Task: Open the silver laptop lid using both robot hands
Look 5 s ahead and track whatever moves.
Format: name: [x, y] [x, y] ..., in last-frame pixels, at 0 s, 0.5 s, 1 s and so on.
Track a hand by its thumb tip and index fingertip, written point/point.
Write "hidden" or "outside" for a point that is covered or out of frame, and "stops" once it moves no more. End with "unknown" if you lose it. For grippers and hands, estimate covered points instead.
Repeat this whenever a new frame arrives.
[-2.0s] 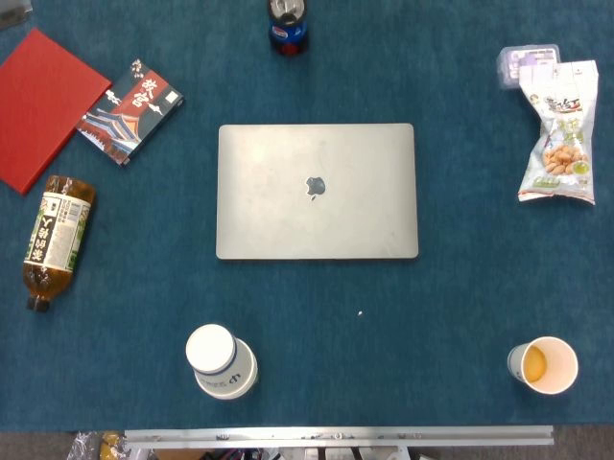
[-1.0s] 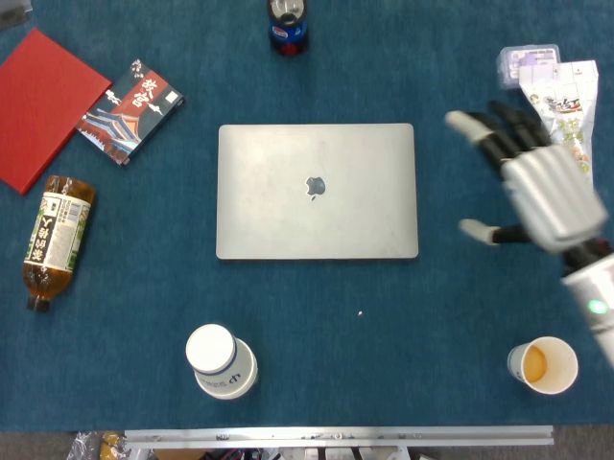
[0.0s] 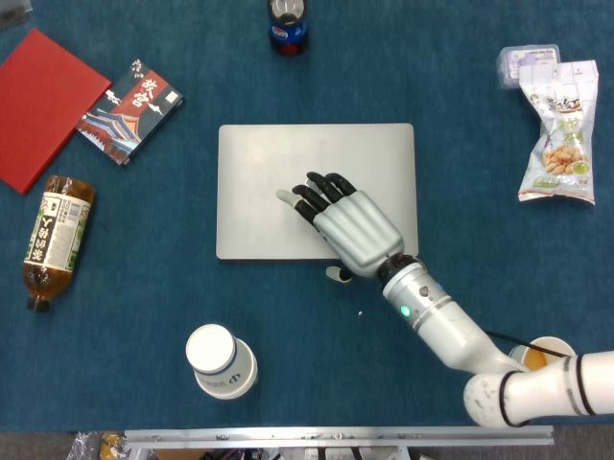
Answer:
silver laptop: [318, 191] [318, 191] [318, 191] [313, 183] [310, 179] [310, 175] [311, 171] [312, 168] [313, 165] stops
left robot hand: outside outside outside outside outside outside outside [58, 288]/[76, 253] [90, 291]/[116, 256] [122, 289]/[159, 242] [144, 287]/[182, 230]
right robot hand: [328, 271]/[278, 194] [320, 268]/[270, 196] [317, 263]/[267, 190] [304, 252]/[260, 192] [297, 242]/[255, 191] [298, 231]/[256, 179] [299, 222]/[257, 168] [301, 213]/[258, 157] [302, 204]/[259, 146] [303, 197]/[261, 141] [304, 195]/[262, 137]

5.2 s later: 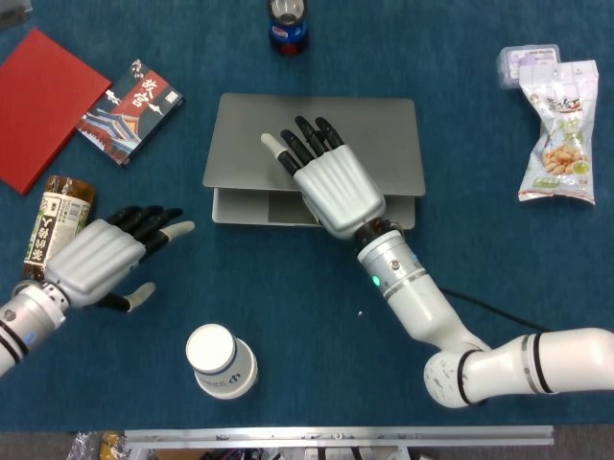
silver laptop: [315, 161] [314, 161] [314, 160] [314, 159] [314, 158] [315, 158] [315, 159] [314, 157] [313, 141] [313, 126] [315, 116]
left robot hand: [153, 286]/[192, 225] [172, 280]/[212, 223] [190, 275]/[232, 220] [196, 269]/[237, 217] stops
right robot hand: [304, 194]/[263, 136] [303, 193]/[261, 136] [302, 193]/[261, 136] [301, 191]/[260, 134] [308, 183]/[268, 123] [315, 168]/[276, 105] [331, 135]/[297, 66] [351, 98]/[321, 24] [372, 65]/[349, 0] [396, 40]/[381, 0] [415, 19]/[409, 0]

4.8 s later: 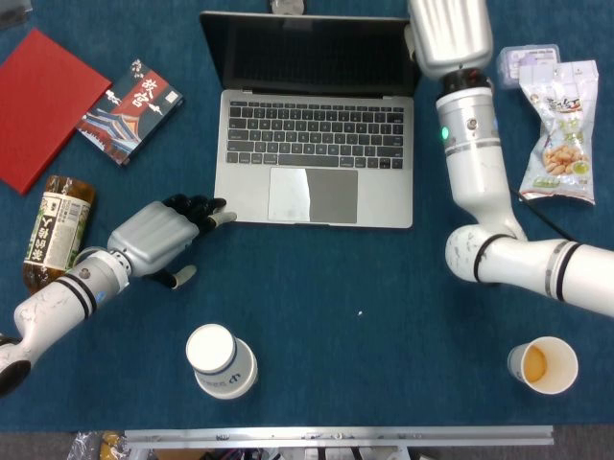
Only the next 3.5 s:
left robot hand: [195, 268]/[235, 216] [193, 266]/[233, 215] [190, 263]/[229, 209] [169, 238]/[208, 181] [111, 211]/[141, 151] outside outside outside
right robot hand: [408, 28]/[400, 0] [427, 6]/[422, 0] [415, 9]/[411, 0] [451, 34]/[454, 0] [555, 72]/[568, 0] outside outside outside

